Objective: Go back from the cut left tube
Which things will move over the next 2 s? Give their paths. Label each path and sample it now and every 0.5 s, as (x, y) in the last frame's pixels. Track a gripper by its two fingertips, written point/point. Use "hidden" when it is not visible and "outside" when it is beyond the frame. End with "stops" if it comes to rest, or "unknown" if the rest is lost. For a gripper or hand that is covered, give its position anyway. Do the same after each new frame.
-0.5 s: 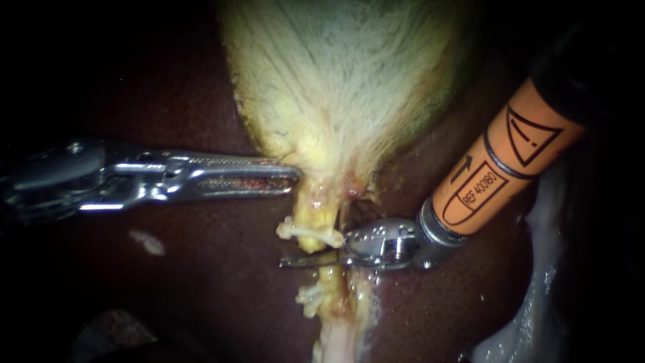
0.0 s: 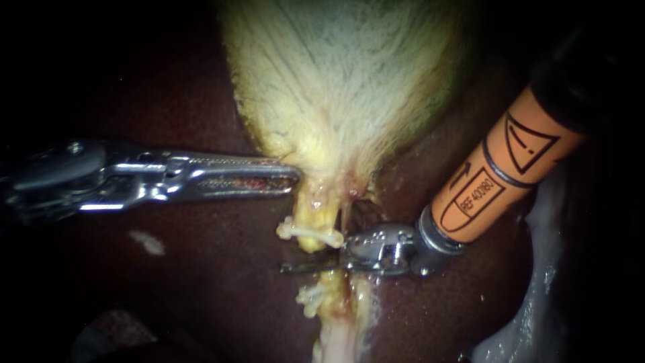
right gripper: (280, 266)/(281, 270) (281, 254)/(285, 297) (307, 289)/(314, 336) (371, 243)/(381, 293) (401, 212)/(411, 265)

